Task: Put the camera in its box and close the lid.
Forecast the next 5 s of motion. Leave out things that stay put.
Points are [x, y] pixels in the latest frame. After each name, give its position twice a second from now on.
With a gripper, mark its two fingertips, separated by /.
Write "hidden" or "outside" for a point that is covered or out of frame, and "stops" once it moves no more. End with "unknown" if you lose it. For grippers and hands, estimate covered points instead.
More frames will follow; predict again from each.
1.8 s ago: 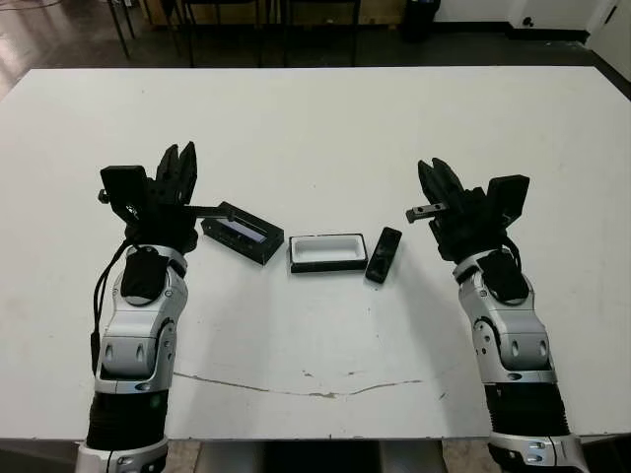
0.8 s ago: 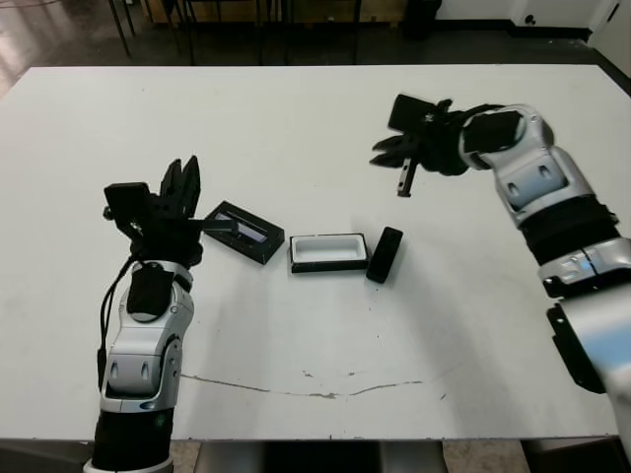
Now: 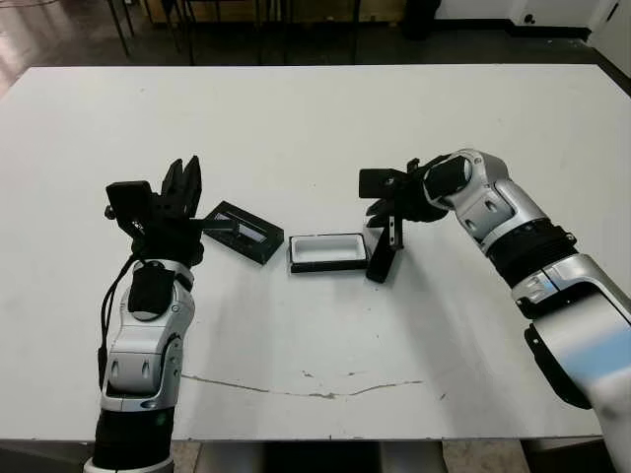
small black camera: [384, 254] [385, 255] [397, 268] [401, 275] [401, 282] [399, 287] stops
right gripper: [367, 226]/[366, 214] [368, 232]/[369, 221] [396, 246]/[395, 235] [401, 261]/[400, 249] [404, 272]/[405, 260] [411, 279]/[408, 269] [429, 239]/[429, 227] [453, 182]/[456, 169] [415, 246]/[425, 208] [411, 289]/[428, 213] [405, 309]/[422, 235]

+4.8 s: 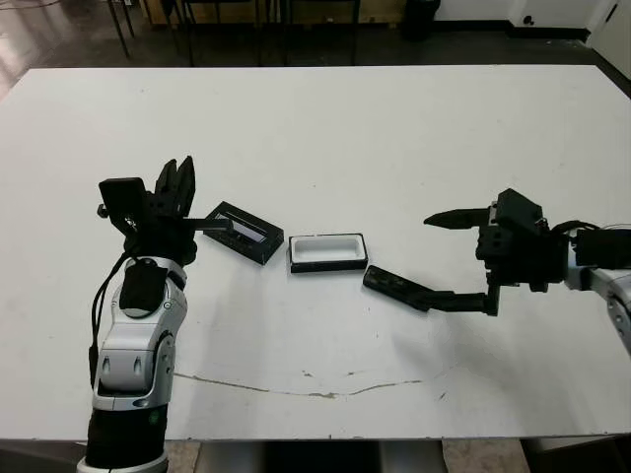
small black camera: [399, 289] [399, 289] [399, 289] [400, 287] [404, 268] [385, 208] [354, 222] [346, 241] [341, 246] [333, 247] [327, 247]
right gripper: [406, 299]/[423, 222] [403, 321]/[422, 249] [400, 324]/[420, 269] [400, 304]/[408, 281] [407, 284]/[411, 260] [388, 225]/[392, 198] [360, 237]/[358, 211] [354, 253]/[350, 229] [349, 257]/[344, 233] [342, 257]/[338, 233] [336, 257]/[333, 233]

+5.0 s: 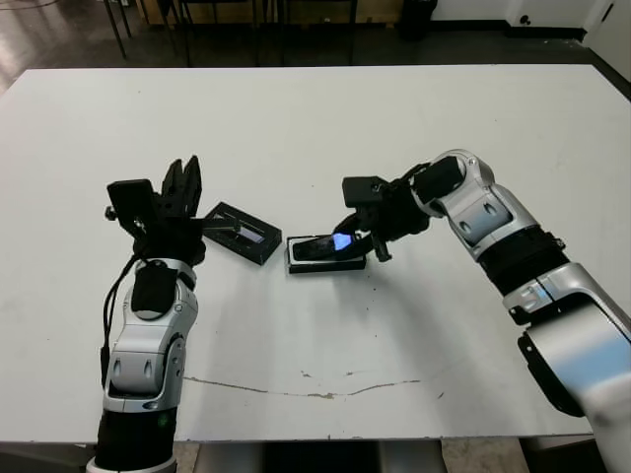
black box lid: [243, 233] [243, 233] [243, 233] [243, 233] [243, 233] [243, 233] [243, 233] [243, 233] [243, 233] [238, 236] [231, 242]
left gripper: [180, 159]/[196, 155] [179, 159]/[195, 155] [179, 158]/[195, 155] [178, 158]/[194, 155] [179, 158]/[195, 155] [179, 158]/[195, 155] [188, 161]/[202, 159] [214, 167]/[225, 168] [240, 173]/[248, 178] [250, 191]/[257, 199] [250, 218]/[257, 227]
right gripper: [335, 257]/[332, 233] [342, 247]/[340, 186] [345, 210]/[365, 141] [342, 210]/[363, 173] [343, 229]/[347, 214] [354, 244]/[356, 229] [379, 222]/[380, 208] [409, 182]/[416, 169] [439, 141]/[452, 131] [448, 130]/[462, 120] [441, 137]/[456, 127]

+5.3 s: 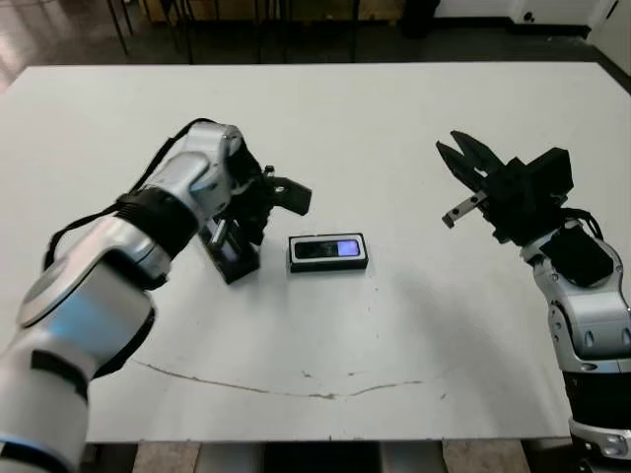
black box lid: [227, 245] [190, 252] [168, 252] [168, 252] [168, 252] [168, 252] [168, 252] [168, 252] [168, 252] [173, 239] [187, 204]
left gripper: [250, 234]/[257, 244] [210, 250]/[207, 263] [218, 301]/[215, 317] [180, 222]/[206, 245] [149, 188]/[205, 221] [131, 209]/[206, 251] [118, 227]/[190, 261] [117, 247]/[184, 278] [126, 251]/[191, 278] [131, 243]/[192, 263] [148, 211]/[203, 237]
right gripper: [437, 142]/[452, 131] [439, 143]/[453, 132] [440, 143]/[454, 132] [437, 146]/[450, 136] [433, 151]/[446, 141] [429, 158]/[442, 148] [428, 163]/[440, 152] [428, 165]/[440, 155] [432, 166]/[444, 155] [435, 168]/[447, 157] [437, 169]/[449, 159]

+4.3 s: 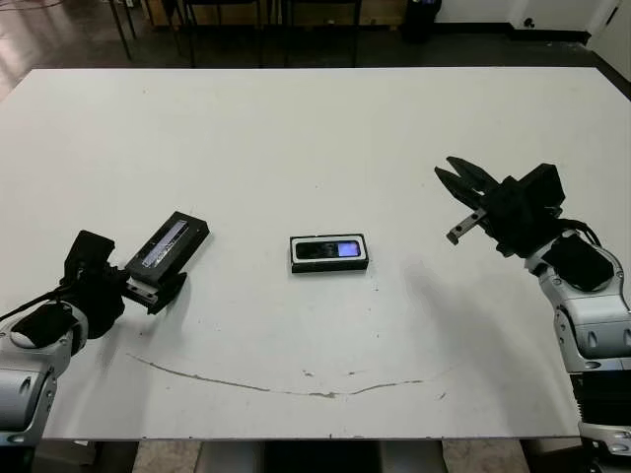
black box lid: [168, 252] [181, 218] [195, 184] [215, 163] [258, 193] [301, 223] [303, 237] [310, 246] [319, 247] [329, 247] [338, 248]
left gripper: [124, 256]/[187, 273] [141, 224]/[198, 248] [158, 192]/[209, 222] [181, 170]/[224, 207] [226, 188]/[255, 232] [272, 206]/[286, 256] [273, 220]/[279, 270] [279, 229]/[282, 279] [287, 229]/[290, 279] [296, 229]/[299, 279] [304, 229]/[306, 279]
right gripper: [435, 168]/[447, 157] [436, 169]/[448, 158] [438, 170]/[450, 160] [439, 172]/[451, 162] [438, 174]/[450, 164] [437, 176]/[450, 167] [437, 175]/[450, 166] [437, 175]/[450, 166] [439, 176]/[452, 167] stops

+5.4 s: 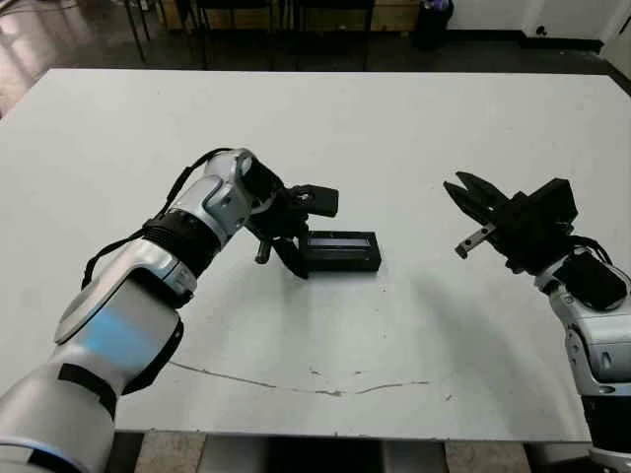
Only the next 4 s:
left gripper: [309, 229]/[308, 278] [308, 225]/[301, 277] [263, 185]/[254, 264] [283, 179]/[283, 230] [302, 173]/[311, 195] [316, 195]/[329, 201] [316, 238]/[328, 246] [274, 196]/[289, 202] [217, 124]/[235, 126]
right gripper: [444, 181]/[456, 172] [443, 182]/[456, 173] [440, 182]/[452, 172] [436, 180]/[448, 170] [431, 178]/[444, 168] [429, 178]/[442, 168] [429, 179]/[442, 170] [430, 175]/[443, 166] [432, 168]/[445, 159]

